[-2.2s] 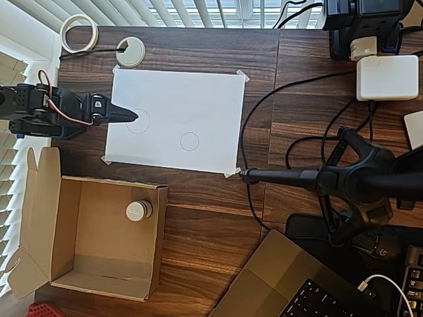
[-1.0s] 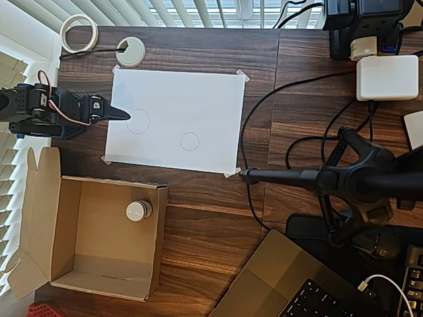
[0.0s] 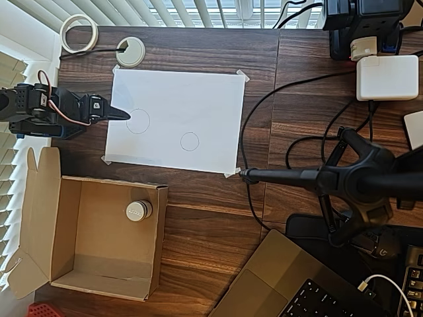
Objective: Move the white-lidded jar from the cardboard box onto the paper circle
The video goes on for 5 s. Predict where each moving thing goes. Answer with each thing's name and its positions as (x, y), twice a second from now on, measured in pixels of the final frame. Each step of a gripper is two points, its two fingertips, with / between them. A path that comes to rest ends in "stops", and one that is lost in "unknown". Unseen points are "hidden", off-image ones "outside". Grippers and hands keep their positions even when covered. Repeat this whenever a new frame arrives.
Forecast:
gripper: (130, 118)/(130, 118) (131, 118)/(132, 117) (131, 118)/(139, 112) (124, 125)/(132, 110) (114, 190)/(130, 175) (110, 242)/(130, 232) (120, 243)/(145, 225) (130, 240)/(153, 222) (135, 229)/(157, 212) (135, 227)/(156, 209) (136, 223)/(156, 205)

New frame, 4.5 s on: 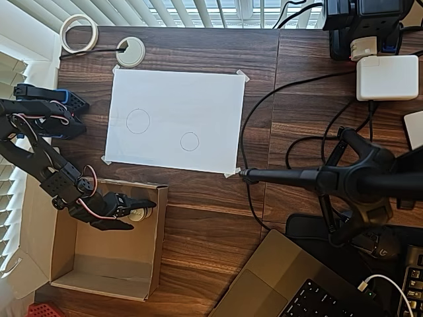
small white jar with metallic lid: (139, 211) (139, 211) (139, 211) (137, 212) (130, 212) (140, 190) (167, 144) (181, 135) (181, 139) (182, 141) (185, 141)
gripper: (135, 227)/(156, 209) (136, 223)/(156, 205) (139, 221)/(153, 208) (138, 220)/(150, 209) (126, 227)/(140, 215) (151, 187)/(163, 172) (176, 135)/(183, 118) (186, 147)/(191, 130) (185, 154)/(189, 137) (189, 153)/(193, 136) (191, 151)/(195, 134)

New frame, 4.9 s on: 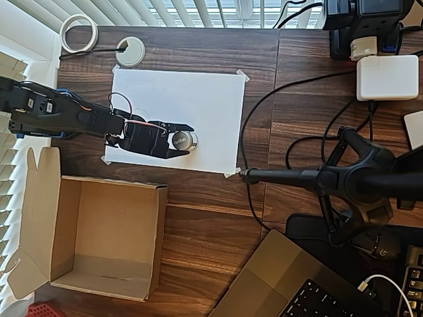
gripper: (191, 151)/(195, 134) (192, 151)/(195, 134) (192, 152)/(195, 135) (191, 151)/(194, 134) (191, 152)/(194, 131) (191, 151)/(196, 124) (170, 144)/(178, 113) (149, 119)/(153, 98) (136, 117)/(137, 116) (129, 117)/(129, 117) (128, 116)/(129, 116)

